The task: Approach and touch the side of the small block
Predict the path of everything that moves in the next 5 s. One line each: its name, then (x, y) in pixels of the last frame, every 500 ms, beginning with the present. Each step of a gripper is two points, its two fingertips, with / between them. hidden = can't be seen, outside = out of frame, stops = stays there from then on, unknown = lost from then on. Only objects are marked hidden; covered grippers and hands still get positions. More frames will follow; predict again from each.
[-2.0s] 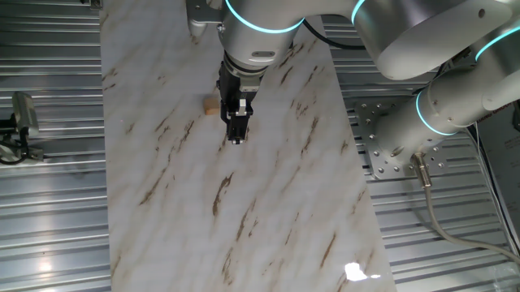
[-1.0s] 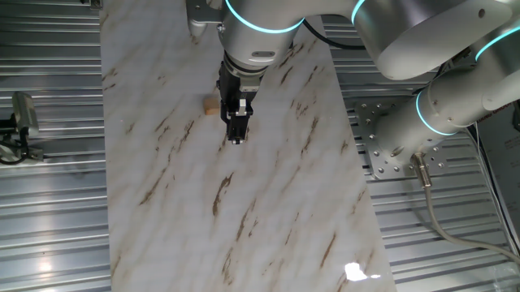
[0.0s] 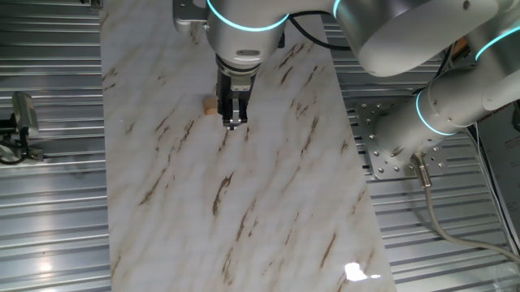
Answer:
gripper: (229, 130)/(227, 105) (227, 119)/(227, 118) (228, 118)/(228, 118) (224, 120)/(224, 120) (222, 116)/(222, 116) (213, 119)/(213, 119) stops

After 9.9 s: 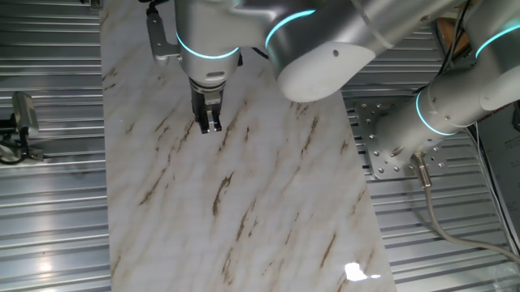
gripper: (205, 128)/(205, 128) (204, 128)/(204, 128) (199, 128)/(199, 128) (209, 127)/(209, 127) (210, 125)/(210, 125) (213, 121)/(213, 121) stops

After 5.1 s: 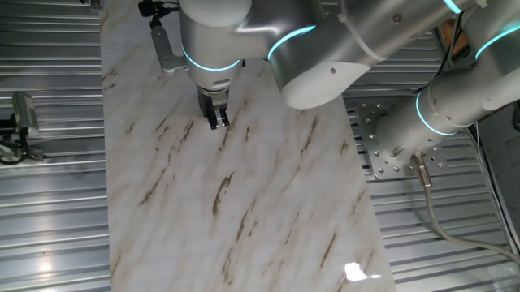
gripper: (212, 120)/(212, 120) (212, 120)/(212, 120) (212, 121)/(212, 121) (212, 120)/(212, 120) (212, 121)/(212, 121) (210, 123)/(210, 123) (212, 120)/(212, 120) (212, 114)/(212, 114) (207, 120)/(207, 120) (195, 125)/(195, 125) (184, 129)/(184, 129)

